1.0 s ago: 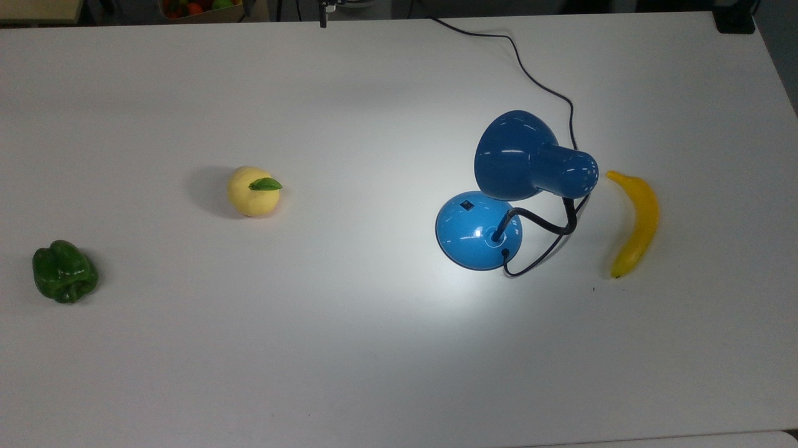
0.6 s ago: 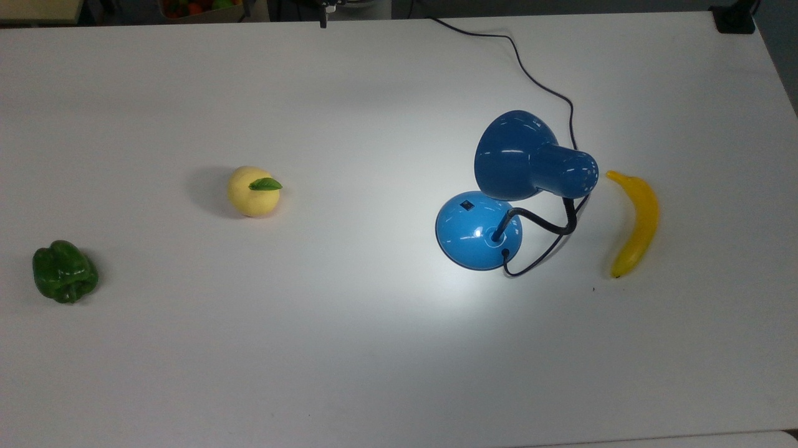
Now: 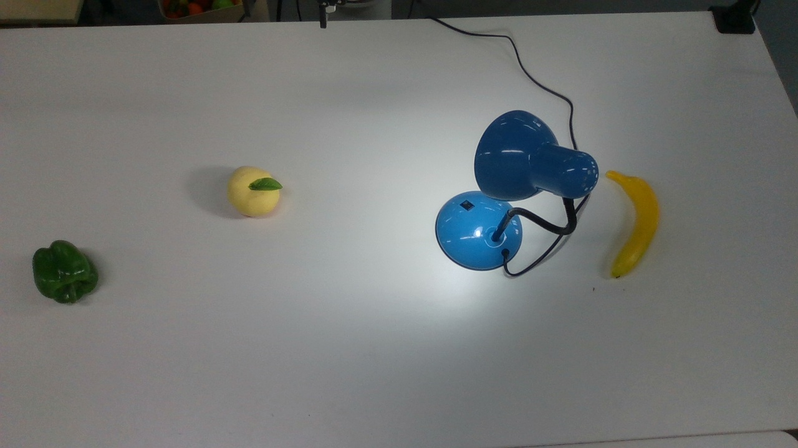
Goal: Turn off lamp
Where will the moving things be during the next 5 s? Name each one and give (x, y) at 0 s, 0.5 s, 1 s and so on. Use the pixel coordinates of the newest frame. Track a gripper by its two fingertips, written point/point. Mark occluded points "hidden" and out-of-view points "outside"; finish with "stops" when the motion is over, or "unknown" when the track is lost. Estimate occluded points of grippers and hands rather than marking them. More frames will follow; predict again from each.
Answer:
gripper: (256, 17)/(322, 27) (273, 27)/(307, 32) (291, 32)/(291, 33) (326, 65)/(327, 65) (363, 117)/(364, 117) (394, 151)/(394, 150) (427, 178)/(428, 178) (446, 202)/(446, 202) (460, 205)/(461, 205) stops

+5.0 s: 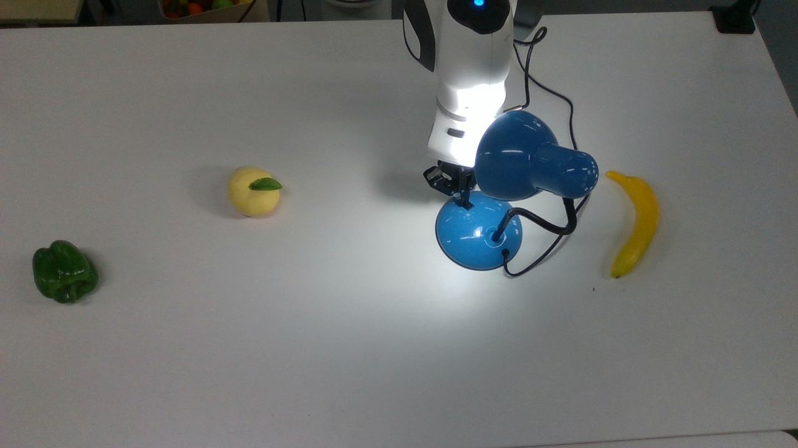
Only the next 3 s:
gripper: (462, 210)/(463, 210) (461, 210)/(462, 210) (447, 190)/(448, 190) (395, 155)/(396, 155) (318, 94)/(318, 94) (288, 45)/(289, 45) (274, 26)/(287, 28)

